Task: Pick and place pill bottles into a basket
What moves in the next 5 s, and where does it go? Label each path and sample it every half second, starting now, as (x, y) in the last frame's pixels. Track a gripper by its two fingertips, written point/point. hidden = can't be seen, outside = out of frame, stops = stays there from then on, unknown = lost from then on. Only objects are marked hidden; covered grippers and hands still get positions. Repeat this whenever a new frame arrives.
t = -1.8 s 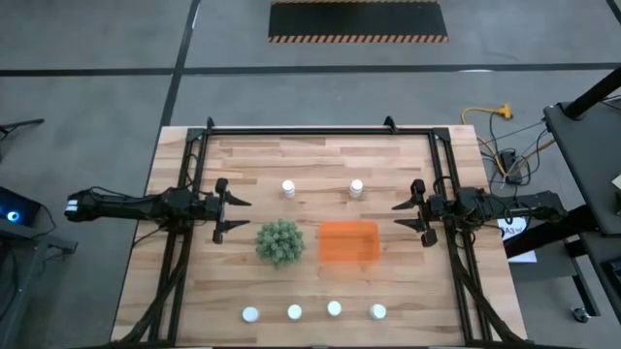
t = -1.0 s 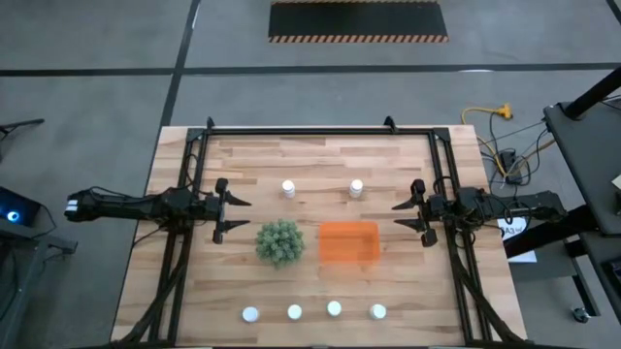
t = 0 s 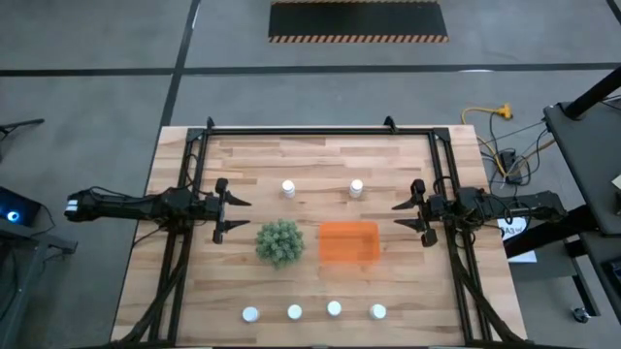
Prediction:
robot's right gripper: (394, 220)/(392, 209) (394, 220)/(392, 209) (394, 220)/(392, 209) (394, 220)/(392, 209) (394, 220)/(392, 209) (394, 220)/(392, 209) (416, 204)/(413, 193) (456, 192)/(453, 179) (515, 205)/(509, 190) (522, 217)/(512, 201) (515, 212)/(502, 196)

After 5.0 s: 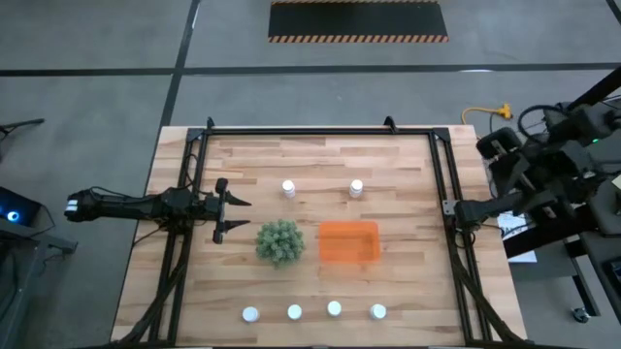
robot's right gripper: (515, 212)/(502, 196) (491, 210)/(476, 194) (449, 226)/(435, 214) (439, 268)/(424, 258) (417, 322)/(406, 310) (398, 318)/(389, 307) (391, 320)/(383, 309) (389, 320)/(381, 309) (384, 316)/(374, 300) (384, 323)/(369, 302) (384, 325)/(371, 305)

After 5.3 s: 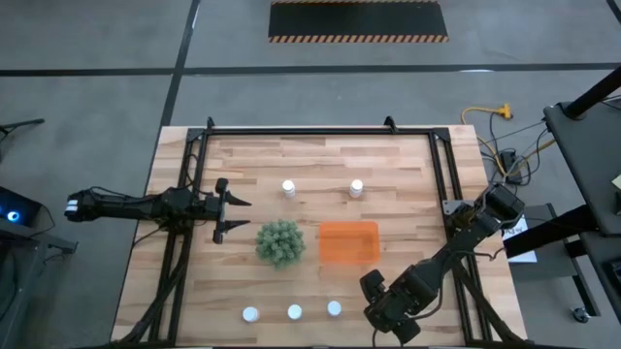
robot's right gripper: (385, 325)/(371, 305) (384, 323)/(372, 306) (381, 319)/(373, 308) (381, 320)/(373, 310) (378, 305)/(372, 295) (373, 282)/(368, 271) (373, 263)/(368, 253) (374, 249)/(370, 238) (374, 251)/(370, 240) stops

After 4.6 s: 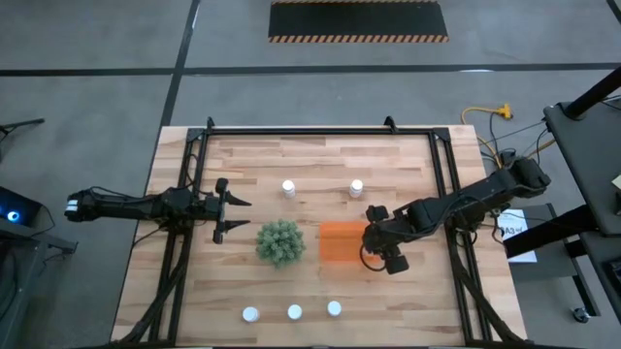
robot's right gripper: (374, 253)/(370, 243) (373, 255)/(369, 245) (372, 255)/(368, 245) (373, 258)/(368, 246) (373, 258)/(368, 246) (373, 259)/(367, 245) (368, 254)/(363, 240) (357, 267)/(350, 253) (350, 291)/(340, 277) (345, 310)/(335, 296) (341, 317)/(330, 304)

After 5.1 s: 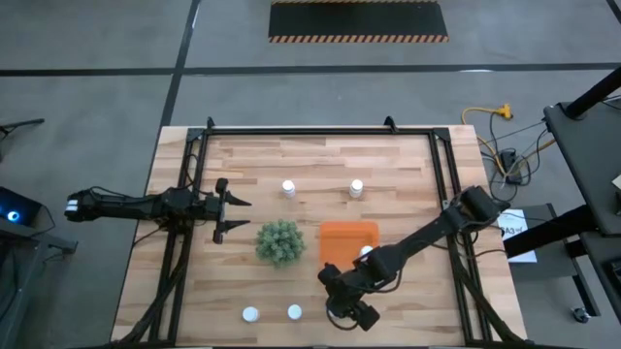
white pill bottle: (334, 307) hidden hidden hidden hidden hidden hidden (335, 263) (352, 244) (362, 233) (366, 233)
robot's right gripper: (340, 317)/(329, 305) (339, 318)/(328, 305) (338, 318)/(327, 306) (337, 318)/(326, 307) (335, 315)/(327, 307) (325, 312)/(319, 303) (323, 292)/(319, 281) (338, 269)/(336, 258) (358, 245)/(357, 234) (363, 238)/(364, 228) (366, 240)/(366, 230)

